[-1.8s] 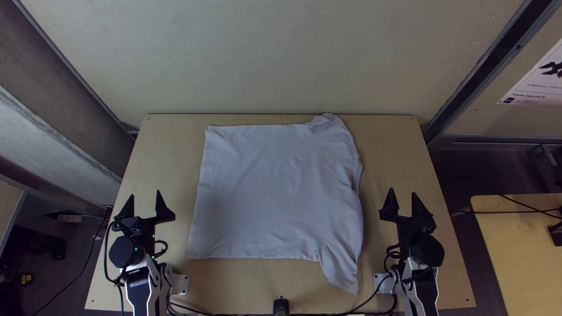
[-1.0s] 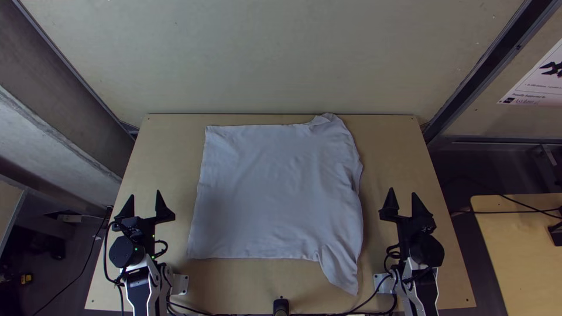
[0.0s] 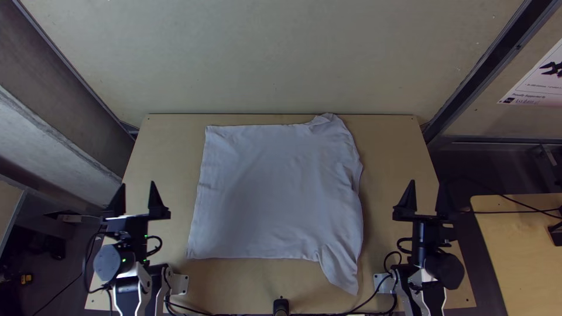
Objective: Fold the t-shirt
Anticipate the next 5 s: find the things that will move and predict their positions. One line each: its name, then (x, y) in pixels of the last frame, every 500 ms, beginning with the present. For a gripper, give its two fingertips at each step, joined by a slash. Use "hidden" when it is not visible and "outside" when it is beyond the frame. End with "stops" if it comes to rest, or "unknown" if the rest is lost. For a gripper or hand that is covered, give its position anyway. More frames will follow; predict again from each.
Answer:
robot's left gripper: (128, 183)/(159, 180) (80, 127)/(122, 126) (92, 62)/(134, 61) (151, 71)/(182, 72) (170, 103)/(195, 103) (182, 119)/(204, 119) (193, 128)/(214, 128) (196, 129)/(216, 131) (195, 129)/(216, 129) (195, 125)/(216, 126) (195, 124)/(216, 124)
robot's right gripper: (410, 179)/(440, 182) (428, 129)/(468, 131) (412, 67)/(451, 68) (386, 74)/(416, 75) (365, 91)/(390, 95) (355, 100)/(378, 105) (356, 101)/(378, 106) (355, 101)/(377, 106) (348, 106)/(369, 110) (339, 120)/(359, 123) (333, 123)/(352, 125)

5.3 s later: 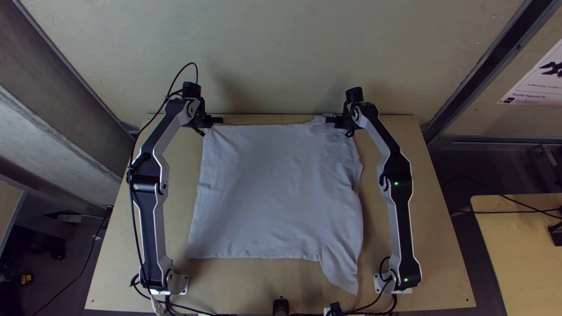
light grey t-shirt: (280, 195) (281, 195) (281, 196) (281, 199) (280, 205) stops
robot's left gripper: (195, 124)/(216, 124) (204, 124)/(204, 124) (203, 130)/(203, 130) (199, 137)/(199, 137) (196, 150)/(196, 150) (197, 168)/(197, 168) (184, 173)/(206, 172) (178, 163)/(201, 161) (168, 207)/(192, 209) (164, 238)/(188, 247) (173, 243)/(195, 253)
robot's right gripper: (329, 124)/(348, 126) (341, 121)/(360, 124) (345, 126)/(365, 129) (349, 134)/(371, 137) (349, 154)/(371, 156) (346, 179)/(368, 180) (351, 178)/(374, 180) (368, 170)/(394, 173) (376, 191)/(405, 194) (369, 211)/(397, 212) (366, 224)/(394, 223)

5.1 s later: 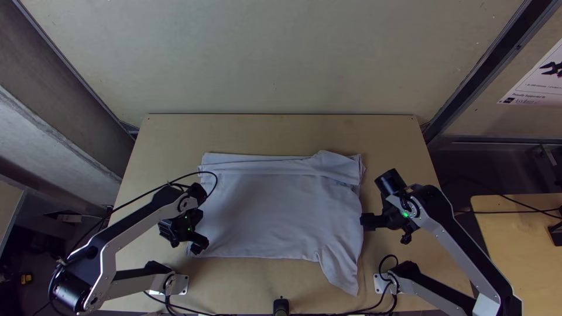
light grey t-shirt: (280, 210) (280, 210) (280, 210) (280, 209) (280, 208) (282, 206) (282, 200) (283, 191) (282, 183) (281, 180) (280, 176)
robot's left gripper: (174, 243)/(196, 254) (176, 245)/(198, 257) (177, 245)/(198, 257) (176, 242)/(198, 253) (173, 241)/(194, 250) (178, 232)/(182, 233) (179, 227)/(179, 227) (181, 198)/(181, 198) (186, 178)/(186, 178) (191, 162)/(191, 162) (195, 157)/(195, 157)
robot's right gripper: (366, 226)/(394, 224) (363, 236)/(391, 234) (357, 254)/(384, 252) (349, 257)/(374, 256) (343, 259)/(368, 256) (344, 248)/(369, 245) (357, 239)/(383, 237) (358, 214)/(384, 214) (355, 193)/(380, 194) (348, 171)/(371, 171) (344, 166)/(366, 166)

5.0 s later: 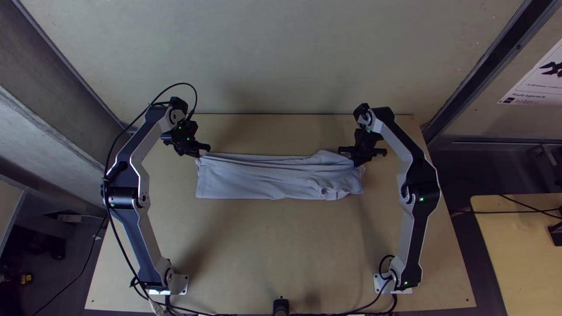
light grey t-shirt: (280, 176) (280, 176) (280, 176) (280, 176) (280, 176) (281, 176) (285, 176) (262, 177) (244, 176) (229, 175) (220, 174)
robot's left gripper: (195, 157)/(195, 157) (190, 157)/(210, 159) (183, 155)/(201, 150) (177, 169)/(190, 160) (186, 177)/(196, 168) (213, 173)/(224, 166) (230, 174)/(247, 171) (206, 176)/(226, 173) (144, 166)/(167, 164) (141, 144)/(168, 154) (189, 148)/(212, 162)
robot's right gripper: (344, 166)/(366, 166) (348, 168)/(369, 168) (364, 163)/(387, 163) (381, 149)/(408, 151) (386, 146)/(414, 149) (384, 151)/(412, 153) (384, 159)/(412, 160) (383, 167)/(411, 169) (373, 172)/(400, 173) (375, 174)/(402, 175) (387, 177)/(415, 181)

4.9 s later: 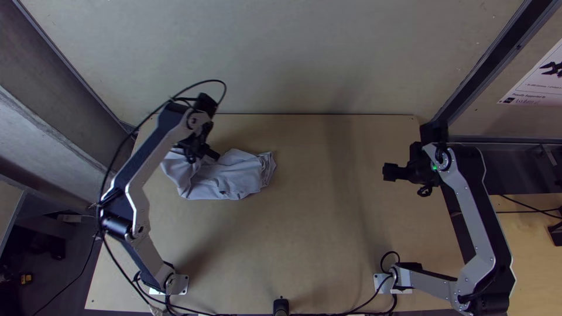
light grey t-shirt: (218, 174) (230, 176) (238, 177) stops
robot's left gripper: (179, 146)/(203, 160) (227, 158)/(247, 171) (277, 167)/(299, 171) (243, 137)/(267, 141) (158, 96)/(187, 98) (78, 81)/(116, 77) (68, 118)/(109, 114) (91, 167)/(129, 162) (123, 186)/(155, 183) (137, 189)/(167, 187) (148, 191)/(177, 192)
robot's right gripper: (384, 176)/(412, 179) (396, 186)/(424, 189) (395, 191)/(424, 194) (395, 160)/(425, 162) (420, 91)/(456, 92) (465, 55)/(512, 57) (473, 102)/(520, 105) (447, 177)/(487, 180) (410, 186)/(443, 188) (385, 189)/(413, 188) (380, 192)/(407, 191)

